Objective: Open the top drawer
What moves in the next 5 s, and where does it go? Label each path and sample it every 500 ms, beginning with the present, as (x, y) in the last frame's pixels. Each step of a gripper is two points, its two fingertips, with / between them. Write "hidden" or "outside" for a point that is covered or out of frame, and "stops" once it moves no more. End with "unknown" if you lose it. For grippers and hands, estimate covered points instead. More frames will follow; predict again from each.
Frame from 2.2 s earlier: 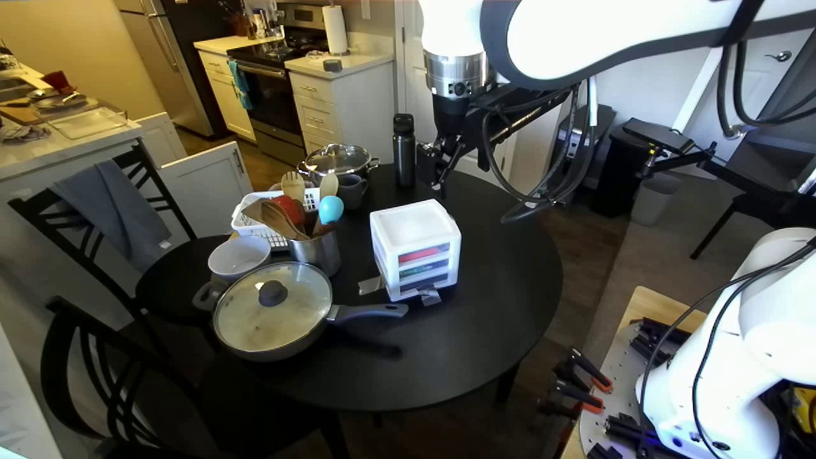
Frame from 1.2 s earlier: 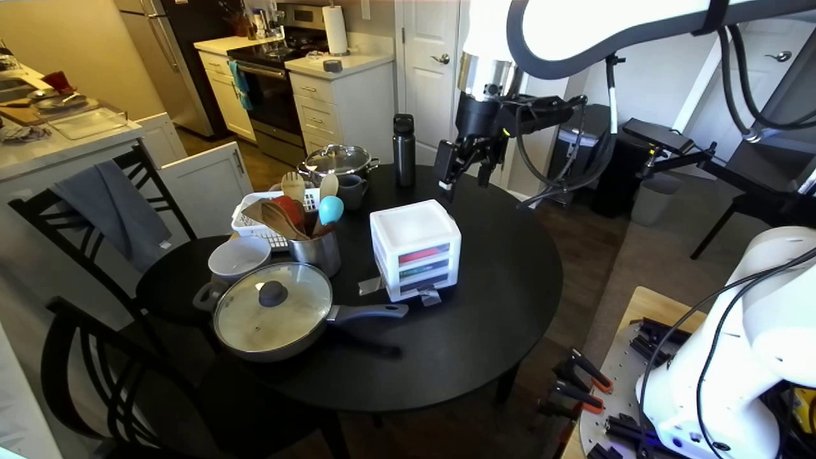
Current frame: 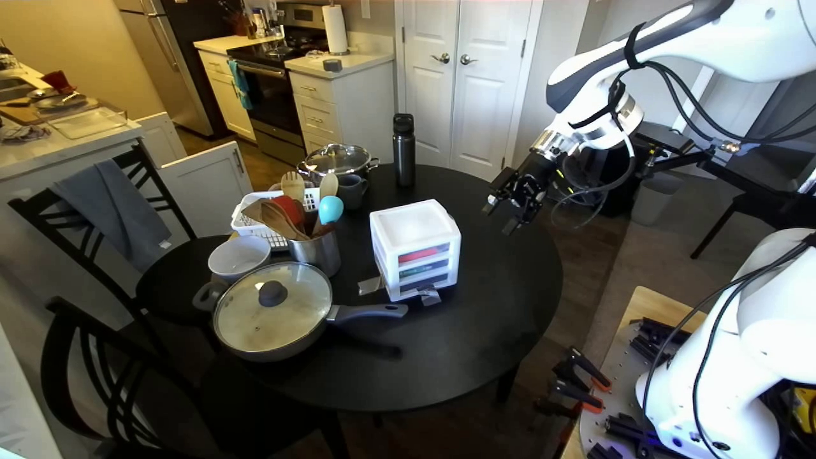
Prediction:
translucent plastic top drawer: (417, 237) (417, 237) (417, 237) (417, 237) (417, 237) (417, 237) (417, 237) (417, 237) (417, 237) (419, 237) (434, 233)
gripper: (506, 234)/(486, 216) (505, 235)/(485, 217) (494, 246)/(473, 226) (483, 236)/(465, 217) (479, 227)/(462, 207) (467, 228)/(451, 207) (458, 226)/(446, 210) (452, 221)/(447, 213) (454, 221)/(453, 218) (456, 221)/(455, 218) (477, 216)/(475, 213)

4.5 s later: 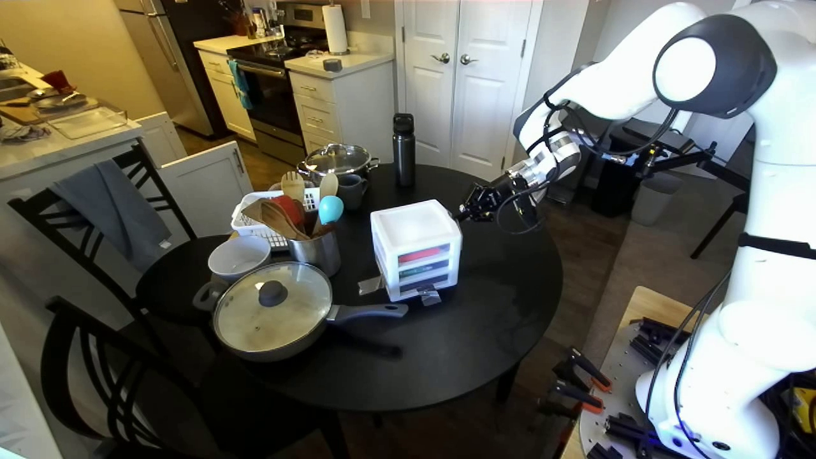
translucent plastic top drawer: (418, 237) (433, 234) (448, 230) (456, 228) stops
gripper: (456, 221)/(454, 218) (475, 216)/(474, 213) (488, 213)/(486, 211) (498, 211)/(496, 209) (497, 213)/(495, 212) (498, 209)/(490, 203) (491, 213)/(475, 205) (500, 212)/(482, 207) (506, 211)/(487, 212) (507, 215)/(488, 219) (511, 211)/(492, 217)

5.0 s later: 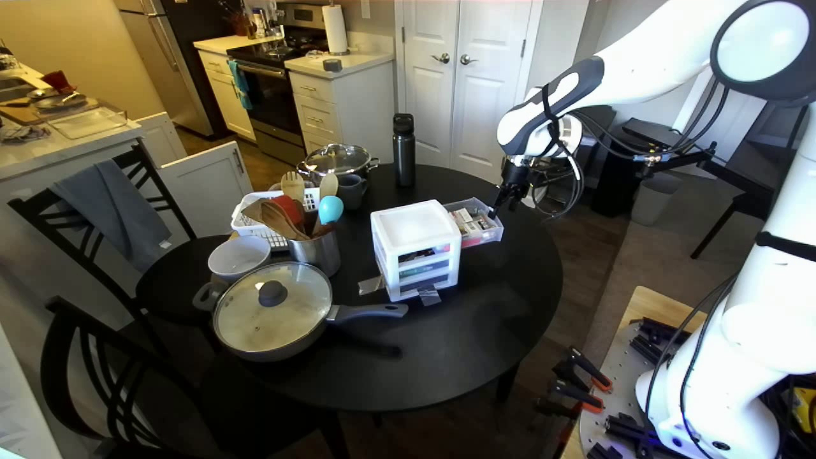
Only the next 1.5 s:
gripper: (511, 211)/(492, 217) (513, 204)/(494, 212) (514, 206)/(496, 215) (518, 189)/(497, 195)

